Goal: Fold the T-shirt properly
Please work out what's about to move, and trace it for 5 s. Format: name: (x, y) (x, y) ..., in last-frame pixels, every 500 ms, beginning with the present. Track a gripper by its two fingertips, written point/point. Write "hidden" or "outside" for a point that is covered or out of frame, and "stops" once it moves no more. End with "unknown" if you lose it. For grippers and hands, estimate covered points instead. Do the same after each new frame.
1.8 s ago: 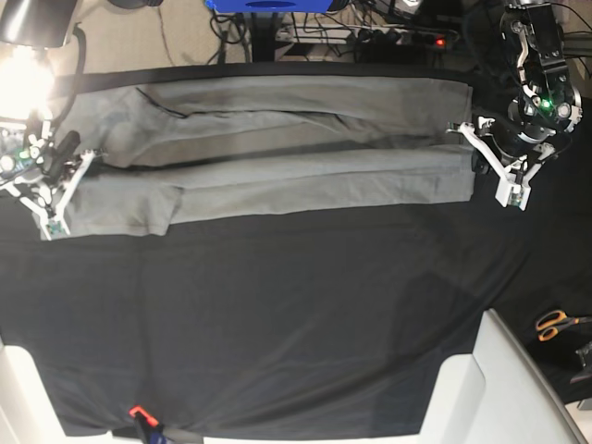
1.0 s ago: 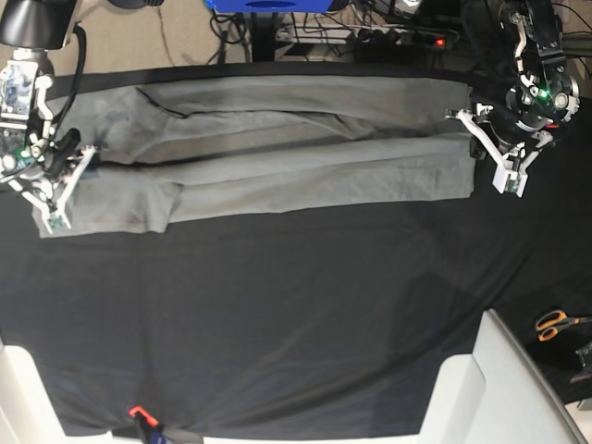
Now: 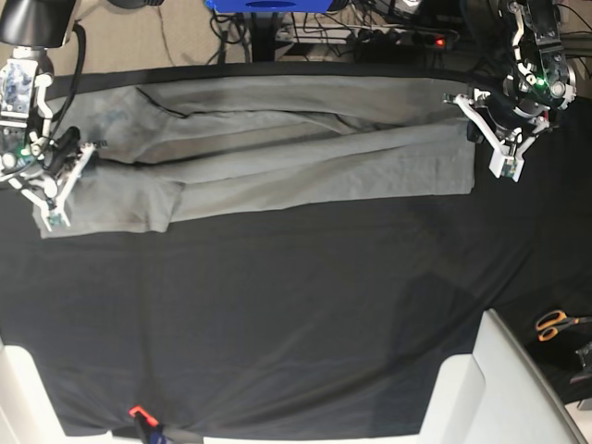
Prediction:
robot's left gripper: (474, 139)/(472, 139) (491, 130)/(465, 124) (483, 167)/(467, 166) (447, 166)/(447, 166) (452, 164)/(452, 164) (459, 172)/(459, 172) (457, 167)/(457, 167) (463, 169)/(463, 169) (463, 168)/(462, 168) (463, 169)/(463, 169) (466, 166)/(466, 166)
robot's right gripper: (76, 178)/(66, 180) (58, 178)/(25, 181) (56, 232)/(37, 231) (60, 233)/(58, 233) (22, 235)/(21, 235) (119, 213)/(117, 214) (132, 193)/(130, 193) (115, 190)/(114, 190) (138, 202)/(136, 203) (138, 177)/(136, 177) (123, 204)/(122, 205)

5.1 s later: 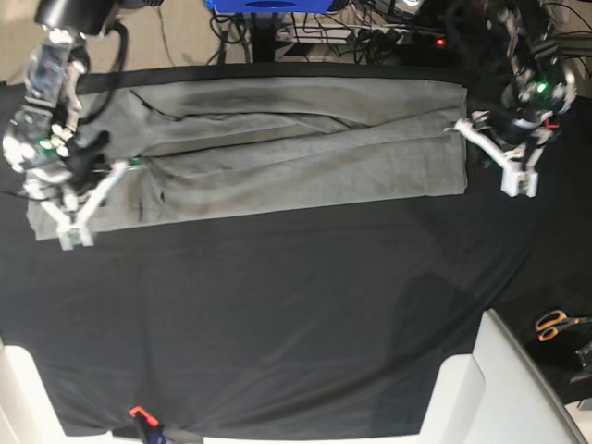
grey T-shirt: (235, 150) (235, 150) (235, 150) (235, 150) (234, 150) (231, 149) (211, 150) (183, 153) (180, 153) (176, 153) (175, 153)
robot's left gripper: (476, 165)/(476, 165) (532, 148)/(504, 155) (492, 135)/(457, 145) (466, 139)/(436, 146) (445, 135)/(430, 139) (432, 132)/(429, 132) (373, 130)/(370, 130) (275, 144)/(272, 143) (249, 160)/(246, 159) (230, 157)/(227, 155) (228, 156)/(225, 155)
robot's right gripper: (106, 206)/(104, 206) (107, 169)/(105, 170) (106, 160)/(105, 160) (106, 160)/(105, 160) (106, 160)/(105, 161) (106, 160)/(104, 161) (106, 161)/(104, 161) (105, 160)/(103, 161) (104, 161)/(103, 161) (103, 166)/(102, 166) (103, 166)/(102, 166)

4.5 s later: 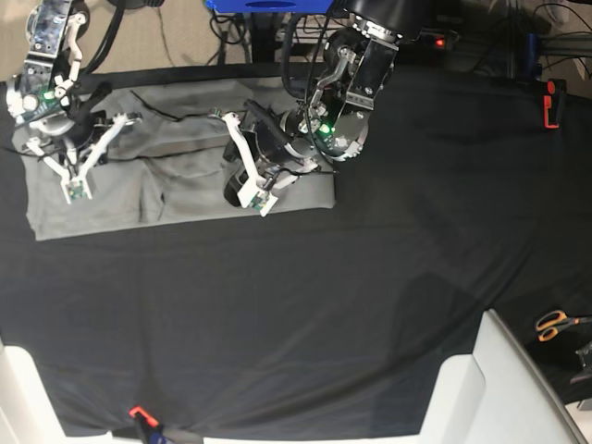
robot's left gripper: (230, 157)/(227, 155) (228, 156)/(225, 155) (205, 172)/(177, 151) (212, 206)/(203, 199) (429, 151)/(429, 151) (472, 132)/(472, 132) (472, 125)/(472, 125) (472, 119)/(472, 119) (472, 125)/(472, 125) (466, 119)/(466, 119) (466, 117)/(466, 117)
robot's right gripper: (103, 166)/(102, 166) (103, 166)/(102, 166) (103, 166)/(102, 166) (107, 169)/(106, 169) (230, 138)/(224, 140) (226, 117)/(188, 129) (212, 119)/(209, 120) (188, 120)/(186, 120) (191, 130)/(157, 136) (228, 202)/(197, 211) (220, 206)/(211, 208)

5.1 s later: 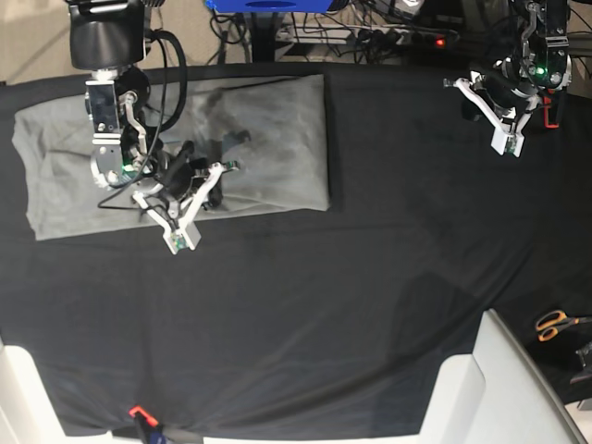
robot's right gripper: (216, 207)/(215, 207) (200, 218)/(199, 218) (196, 175)/(160, 184) (177, 142)/(176, 142) (50, 193)/(36, 192) (10, 206)/outside (37, 194)/(11, 172) (53, 181)/(27, 162) (71, 183)/(41, 168) (76, 163)/(68, 161) (54, 167)/(50, 166)

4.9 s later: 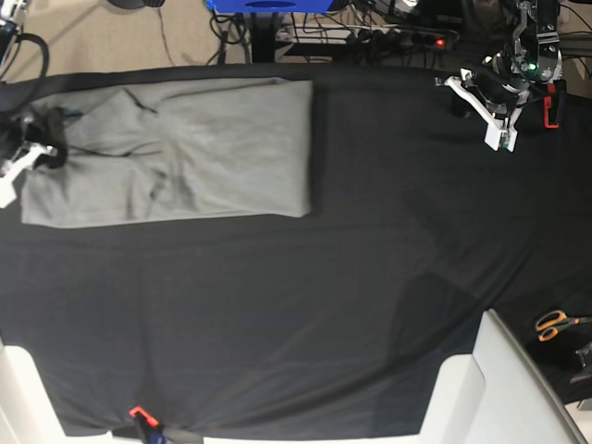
grey T-shirt: (166, 153) (174, 152) (183, 152) (190, 152) (197, 153) (202, 153) (204, 153) (206, 153) (207, 153) (209, 150) (211, 150)
robot's right gripper: (60, 167)/(57, 166) (38, 182)/(34, 181) (114, 173)/(108, 174) (160, 180)/(154, 182) (204, 166)/(198, 169) (220, 158)/(214, 160) (229, 156)/(223, 159) (238, 161)/(232, 164) (258, 153)/(239, 160) (306, 153)/(288, 163) (183, 158)/(182, 158)

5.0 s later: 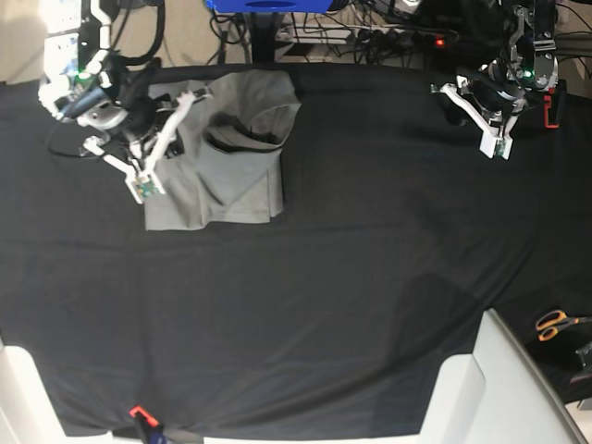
grey T-shirt: (211, 150) (211, 150) (214, 150) (216, 151) (216, 151) (216, 151) (216, 151) (214, 152) (214, 150) (240, 154) (267, 157)
robot's left gripper: (449, 117)/(449, 117) (449, 117)/(449, 117) (449, 117)/(449, 117) (447, 117)/(447, 117) (388, 160)/(368, 154) (311, 150)/(273, 137) (277, 161)/(238, 146) (249, 163)/(211, 143) (238, 149)/(233, 147) (298, 160)/(294, 156) (297, 194)/(297, 187)
robot's right gripper: (183, 158)/(182, 158) (201, 141)/(200, 141) (247, 200)/(247, 200) (253, 253)/(252, 253) (144, 162)/(144, 162) (155, 139)/(155, 140) (141, 135)/(140, 135) (113, 157)/(113, 157) (81, 163)/(81, 164) (82, 163)/(82, 163) (91, 159)/(91, 159)

